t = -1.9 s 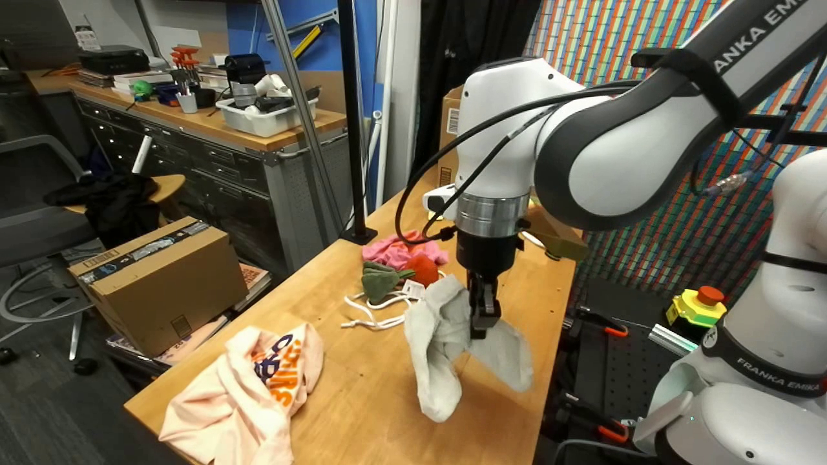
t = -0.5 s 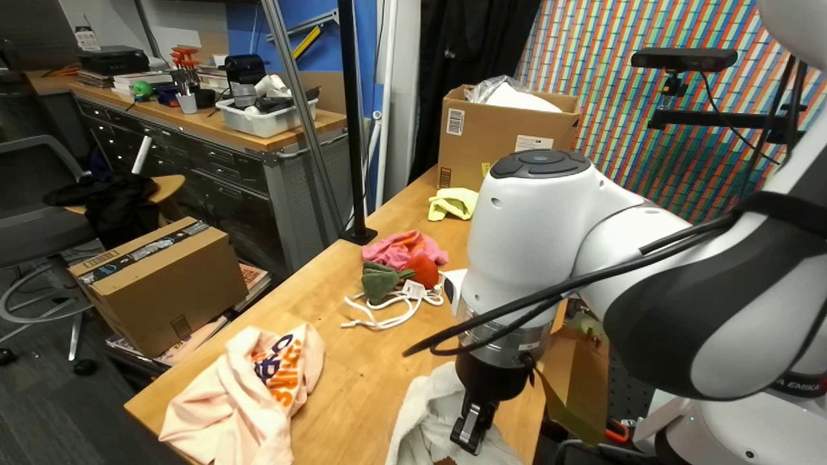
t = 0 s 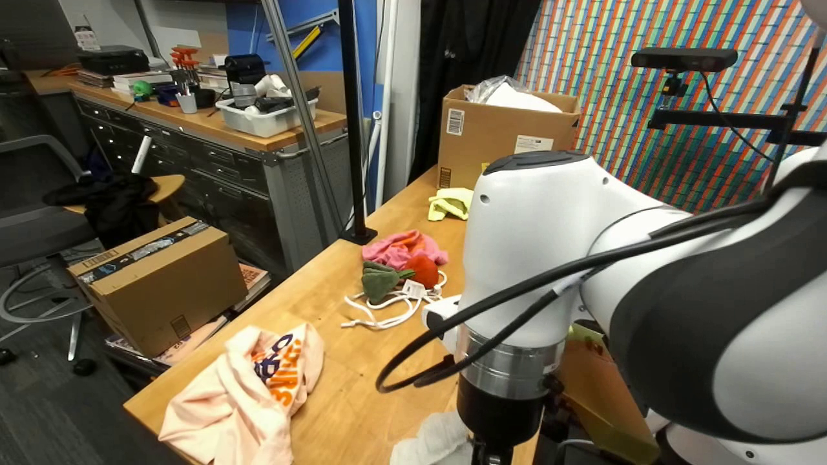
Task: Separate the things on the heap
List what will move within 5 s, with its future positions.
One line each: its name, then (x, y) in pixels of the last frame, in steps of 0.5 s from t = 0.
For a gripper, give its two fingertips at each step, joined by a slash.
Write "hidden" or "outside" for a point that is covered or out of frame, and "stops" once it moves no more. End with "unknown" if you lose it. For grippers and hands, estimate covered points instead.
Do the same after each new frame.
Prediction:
white towel: (439, 447) (433, 444) (417, 437) (417, 442) stops
gripper: outside outside outside (445, 415)/outside (425, 325)/(421, 375) (403, 276)/(394, 321) (402, 252)/(387, 290) (414, 237)/(396, 269) (431, 247)/(410, 274) (437, 256)/(416, 279) (434, 266)/(425, 274)

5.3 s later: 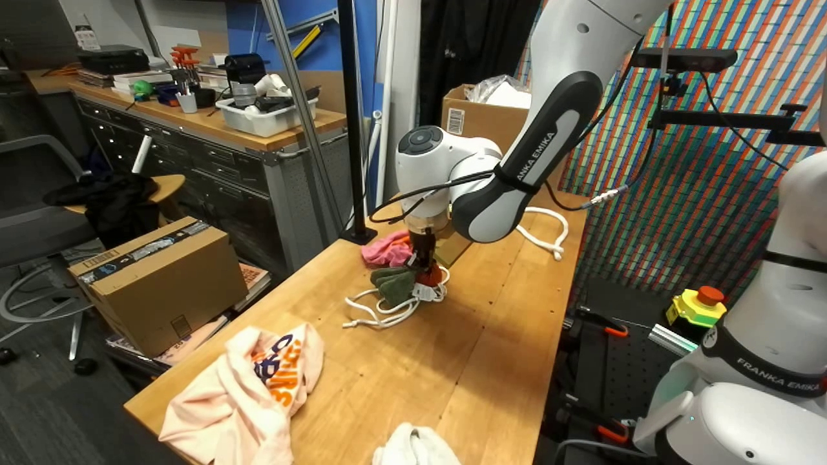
red plush radish with green leaves: (408, 283) (422, 273) (455, 254) (490, 245) (517, 265) (513, 274) (509, 283) stops
gripper: (431, 268)/(428, 271) (442, 256)/(440, 259) (471, 232)/(469, 235) (510, 226)/(508, 229) (533, 245)/(531, 247) (544, 250)/(535, 263) (547, 243)/(531, 270) (522, 237)/(509, 268) (494, 241)/(484, 274) (462, 240)/(449, 274) (438, 257)/(426, 291)

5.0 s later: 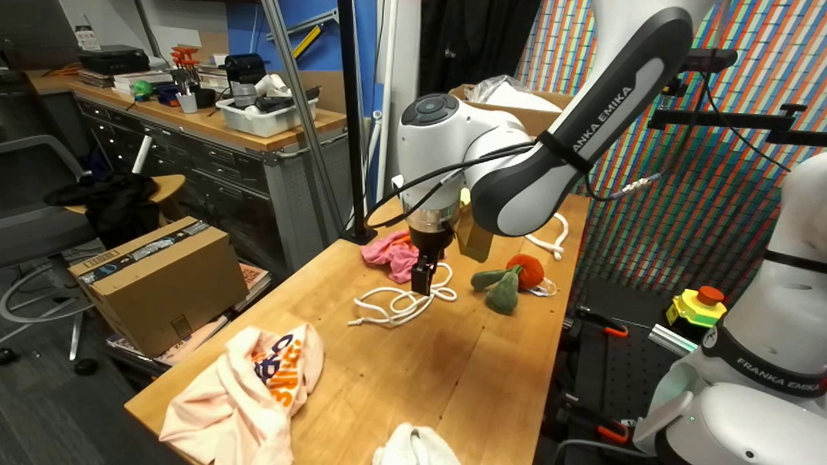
thin tangled white rope: (406, 300) (406, 300) (406, 300) (406, 300) (406, 300) (405, 300) (405, 305) (410, 314) (417, 327) stops
gripper: (438, 257)/(426, 291) (431, 268)/(417, 299) (426, 270)/(415, 298) (429, 278)/(421, 304) (437, 285)/(429, 310) (437, 286)/(429, 310) (437, 299)/(432, 324) (447, 322)/(447, 351) (459, 352)/(466, 387) (457, 363)/(468, 403) (451, 295)/(465, 336)

